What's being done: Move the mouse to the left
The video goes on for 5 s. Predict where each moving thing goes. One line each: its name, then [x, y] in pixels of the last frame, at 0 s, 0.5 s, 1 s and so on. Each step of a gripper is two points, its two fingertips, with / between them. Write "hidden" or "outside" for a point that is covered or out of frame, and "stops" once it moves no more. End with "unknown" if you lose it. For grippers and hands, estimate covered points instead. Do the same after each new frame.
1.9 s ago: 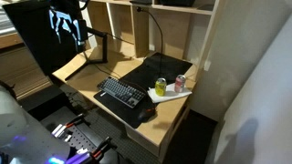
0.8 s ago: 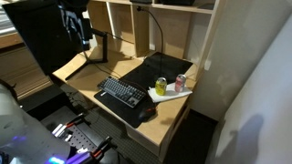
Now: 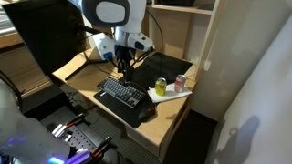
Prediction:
black wired mouse: [147, 114] [147, 114] [147, 114] [147, 114] [147, 114] [147, 114] [146, 113] [145, 113] [146, 109] [146, 104] [124, 93]
gripper: [127, 86]/[121, 74] [141, 92]/[133, 82] [149, 104]/[142, 94] [150, 105]/[142, 96] [153, 115]/[146, 106] [155, 117]/[147, 108] [152, 115]/[145, 107] [151, 114]/[145, 107] [152, 113]/[145, 106] [153, 106]/[144, 101] [137, 95]/[126, 90]

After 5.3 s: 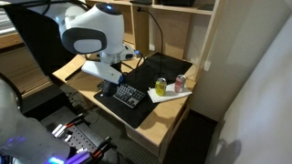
black wired mouse: [110, 86] [91, 83] [74, 81] [68, 78] [70, 75] [73, 73] [73, 72] [73, 71] [76, 72] [79, 76] [78, 76]
gripper: [120, 86]/[108, 81] [103, 83]/[90, 80] [79, 79]/[66, 77] [73, 77]/[61, 74] [75, 75]/[64, 73] [81, 71]/[70, 68] [81, 73]/[71, 69] [81, 71]/[73, 65] [84, 73]/[78, 67] [84, 77]/[79, 70] [84, 79]/[80, 73]

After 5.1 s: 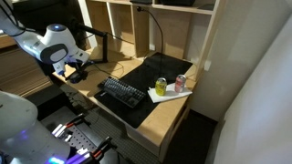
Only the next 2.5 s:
black wired mouse: [78, 77] [90, 64] [94, 69] [97, 78] stops
gripper: [85, 79]/[81, 72] [96, 65]/[92, 59] [99, 71]/[96, 65] [102, 80]/[98, 74] [101, 80]/[97, 74] [97, 70]/[92, 63]

